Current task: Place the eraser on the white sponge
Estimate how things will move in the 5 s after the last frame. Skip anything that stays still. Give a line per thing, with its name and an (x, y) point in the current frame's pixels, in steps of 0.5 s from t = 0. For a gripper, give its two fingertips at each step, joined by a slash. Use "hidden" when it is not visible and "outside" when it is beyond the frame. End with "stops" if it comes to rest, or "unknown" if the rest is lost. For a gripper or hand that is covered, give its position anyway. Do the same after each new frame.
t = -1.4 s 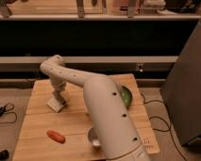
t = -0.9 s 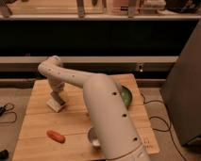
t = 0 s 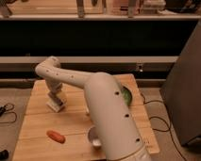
dark grey eraser: (56, 99) (56, 99) (55, 99) (55, 100) (55, 100) (55, 101) (54, 101) stops
robot's right gripper: (64, 103)/(53, 92) (64, 103)/(53, 93) (64, 103)/(52, 93) (62, 102)/(53, 95) (61, 102)/(54, 96) (60, 101)/(55, 98) (57, 100)/(56, 99) (57, 100)/(55, 99) (56, 100)/(55, 99) (57, 101)/(53, 99) (57, 101)/(52, 98)

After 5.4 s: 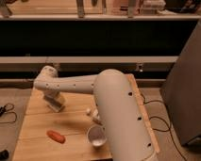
dark grey eraser: (53, 101) (53, 102) (53, 103) (53, 104) (53, 106) (54, 107) (55, 107) (57, 108) (59, 108) (60, 109) (61, 109)
robot's right gripper: (56, 100)/(53, 98) (55, 99)/(54, 99) (55, 100)/(54, 99) (55, 101)/(54, 101) (56, 103)/(54, 102) (59, 105)/(54, 103) (58, 105)/(57, 104) (60, 105)/(59, 105) (62, 106)/(61, 106) (62, 108)/(61, 107) (63, 108)/(62, 107)

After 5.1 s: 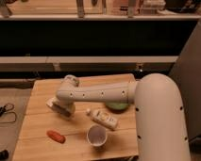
dark grey eraser: (61, 110) (62, 110) (62, 111) (63, 112) (65, 112) (66, 111) (66, 110) (67, 110) (68, 111) (67, 111) (66, 112)
robot's right gripper: (64, 108)/(62, 108) (64, 109)/(62, 108) (64, 109)/(63, 109) (65, 110)/(64, 109) (66, 111)/(64, 110) (74, 113)/(58, 106) (76, 113)/(57, 105) (76, 112)/(58, 104) (77, 112)/(58, 105) (76, 113)/(56, 107) (75, 114)/(55, 109)

